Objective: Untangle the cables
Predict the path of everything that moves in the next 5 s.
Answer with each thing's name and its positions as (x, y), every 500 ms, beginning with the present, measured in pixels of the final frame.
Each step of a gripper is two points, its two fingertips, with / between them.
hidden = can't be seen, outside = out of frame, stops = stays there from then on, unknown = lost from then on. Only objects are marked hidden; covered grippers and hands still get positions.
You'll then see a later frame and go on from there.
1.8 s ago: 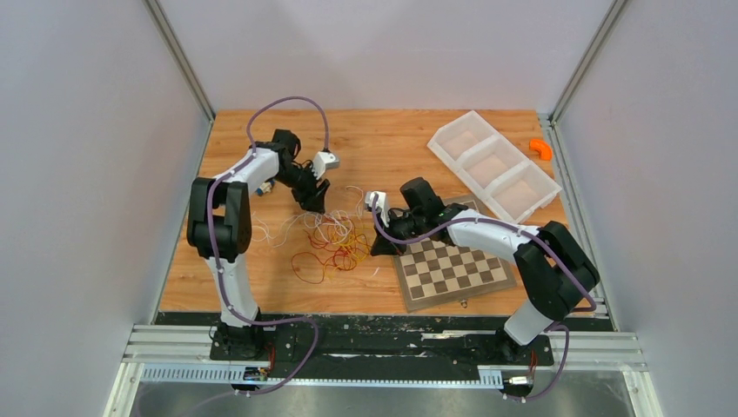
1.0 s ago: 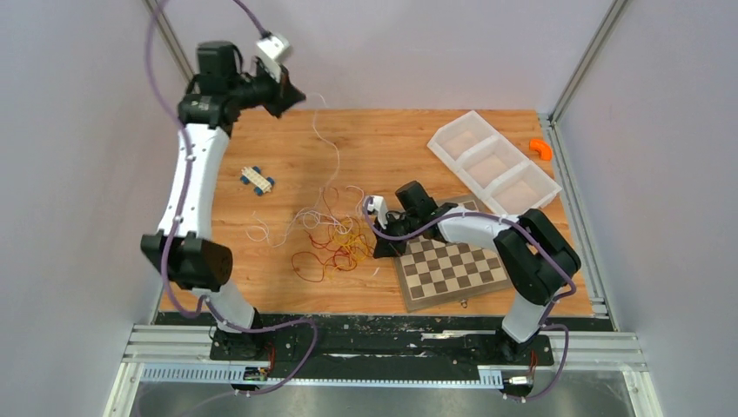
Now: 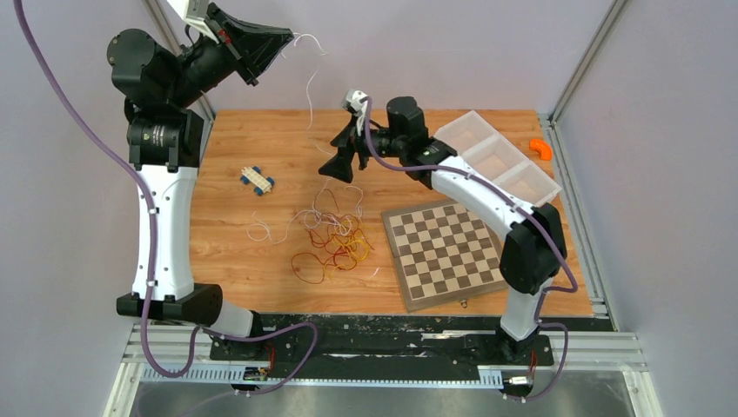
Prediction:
white cable: (318, 135) (316, 137) (313, 156) (316, 172) (316, 156) (365, 123) (483, 128) (522, 171) (524, 186) stops
red cable: (331, 223) (331, 221) (331, 221) (329, 229) (326, 240) stops
robot's left gripper: (290, 30)/(290, 30) (276, 48)/(276, 48) (297, 180)/(297, 180) (306, 172)/(306, 172) (313, 218)/(330, 231) (304, 198)/(325, 214) (302, 194)/(324, 207) stops
robot's right gripper: (319, 171)/(330, 145) (309, 142)/(310, 142) (300, 136)/(300, 135) (301, 146)/(301, 145) (312, 143)/(312, 142) (370, 86)/(371, 85) (478, 116)/(479, 116) (517, 159)/(518, 159) (521, 166)/(522, 166) (538, 152)/(539, 152) (528, 173)/(529, 173)

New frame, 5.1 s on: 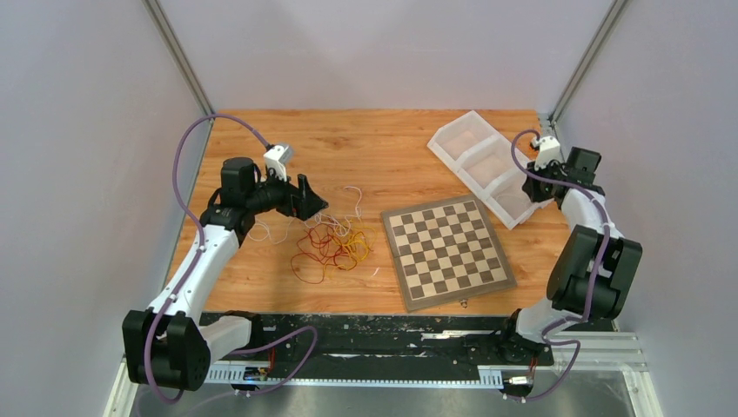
white cable: (522, 190) (522, 190) (522, 190) (522, 190) (522, 190) (522, 190) (523, 191) (528, 205) (525, 204) (522, 198) (519, 192)
robot's right gripper: (523, 187)/(524, 187) (520, 193)/(520, 193) (514, 194)/(530, 192) (521, 157)/(536, 155) (506, 161)/(519, 163) (503, 161)/(512, 163) (508, 167)/(509, 167) (517, 184)/(518, 184) (504, 190)/(505, 191) (509, 179)/(511, 179) (519, 180)/(530, 180)

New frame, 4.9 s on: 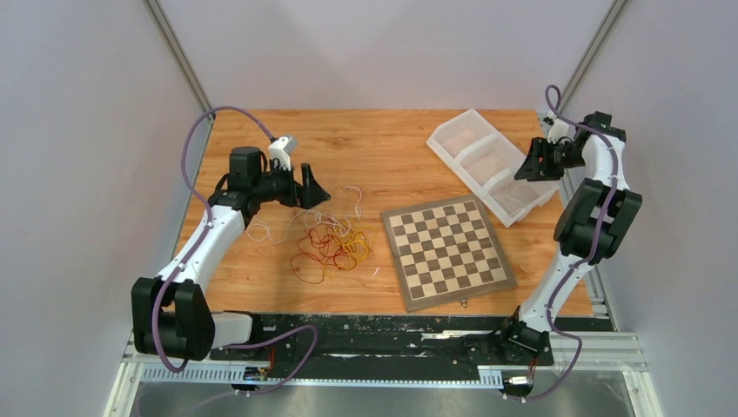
white cable: (295, 227) (295, 227) (295, 227) (295, 227) (293, 155) (299, 121) (342, 131) (339, 132) (342, 132) (370, 136) (447, 146)
robot's left gripper: (308, 191)/(330, 196) (302, 194)/(324, 198) (252, 220)/(275, 235) (270, 242)/(270, 245) (266, 104)/(266, 104) (290, 91)/(290, 91) (327, 106)/(327, 106) (332, 103)/(332, 103) (331, 103)/(331, 103) (334, 116)/(341, 132) (335, 124)/(346, 141)
robot's right gripper: (516, 178)/(527, 179) (512, 191)/(524, 189) (463, 182)/(475, 174) (449, 181)/(465, 169) (392, 152)/(404, 130) (337, 137)/(345, 106) (333, 137)/(338, 115) (327, 141)/(331, 107) (331, 121)/(331, 120) (381, 103)/(381, 102) (499, 121)/(500, 121)

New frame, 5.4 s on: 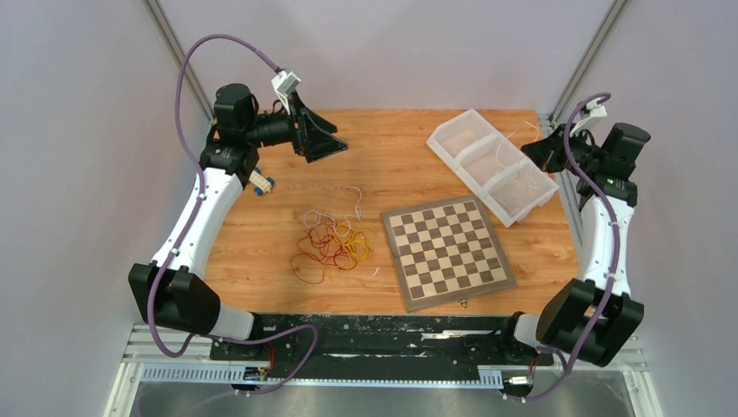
white cable: (514, 155) (530, 189) (551, 145) (524, 146) (521, 189) (516, 197) stops
red cable: (326, 240) (326, 240) (326, 240) (326, 240) (326, 240) (326, 240) (326, 240) (326, 240) (326, 240) (325, 235) (317, 205)
robot's left gripper: (337, 128)/(348, 144) (336, 139)/(348, 153) (333, 143)/(346, 160) (333, 144)/(345, 161) (332, 149)/(345, 166) (330, 153)/(344, 169) (314, 178)/(331, 190) (306, 253)/(312, 263) (328, 247)/(333, 257) (334, 259)/(334, 261) (319, 191)/(319, 191)
robot's right gripper: (522, 147)/(523, 147) (538, 167)/(539, 166) (557, 128)/(558, 128) (531, 143)/(532, 143) (533, 177)/(534, 176) (514, 197)/(516, 196) (522, 170)/(549, 164) (439, 197)/(453, 184) (427, 204)/(440, 193) (424, 193)/(438, 181) (384, 194)/(394, 173)

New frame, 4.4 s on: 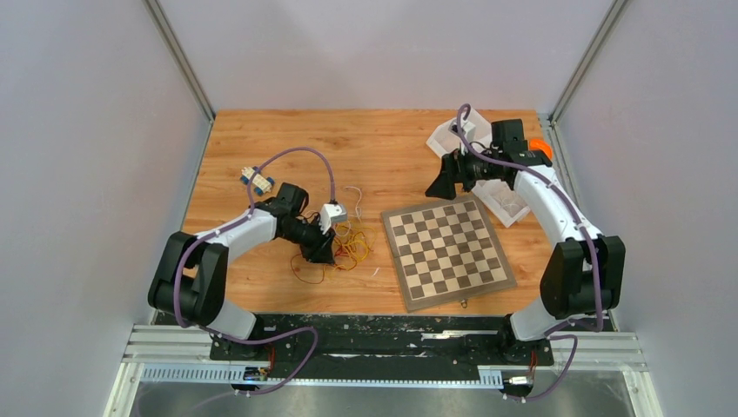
red cable: (326, 240) (318, 209) (310, 179) (309, 179) (298, 177) (292, 166) (356, 154) (432, 141) (472, 143) (499, 143) (495, 155)
robot's left gripper: (333, 258)/(335, 262) (323, 207)/(323, 207) (308, 133)/(308, 133) (269, 89)/(269, 89) (273, 172)/(274, 171) (274, 177)/(291, 183) (265, 185)/(287, 189) (272, 183)/(293, 187) stops
robot's right gripper: (425, 194)/(439, 182) (396, 193)/(407, 174) (311, 204)/(314, 173) (306, 201)/(306, 201) (279, 103)/(280, 102) (279, 89)/(280, 88) (353, 90)/(354, 89) (426, 81)/(426, 80) (481, 88)/(482, 88) (519, 89)/(520, 89) (499, 108)/(499, 108)

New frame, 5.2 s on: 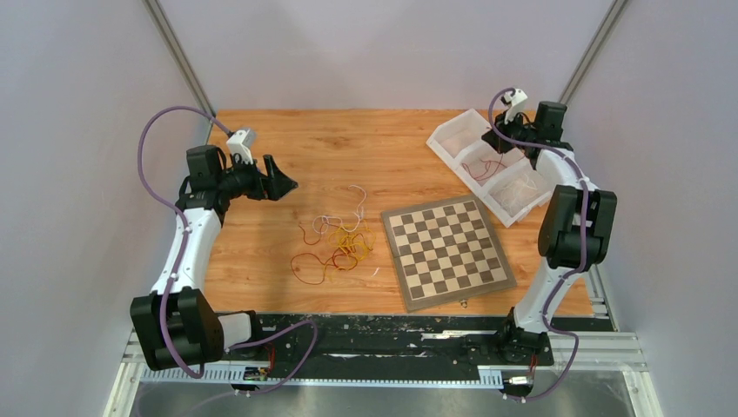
robot's left gripper: (275, 181)/(297, 183) (275, 181)/(297, 184) (275, 182)/(297, 185) (276, 184)/(298, 187) (276, 184)/(298, 187) (276, 184)/(298, 187) (276, 184)/(298, 186) (277, 186)/(298, 189) (326, 222)/(336, 235) (329, 242)/(329, 253) (336, 246)/(335, 250)
robot's right gripper: (483, 137)/(484, 136) (478, 159)/(480, 157) (485, 149)/(499, 140) (459, 174)/(470, 165) (461, 176)/(474, 172) (458, 168)/(468, 166) (489, 152)/(489, 152) (475, 164)/(480, 162) (444, 157)/(461, 142) (420, 202)/(431, 192) (426, 202)/(437, 192)

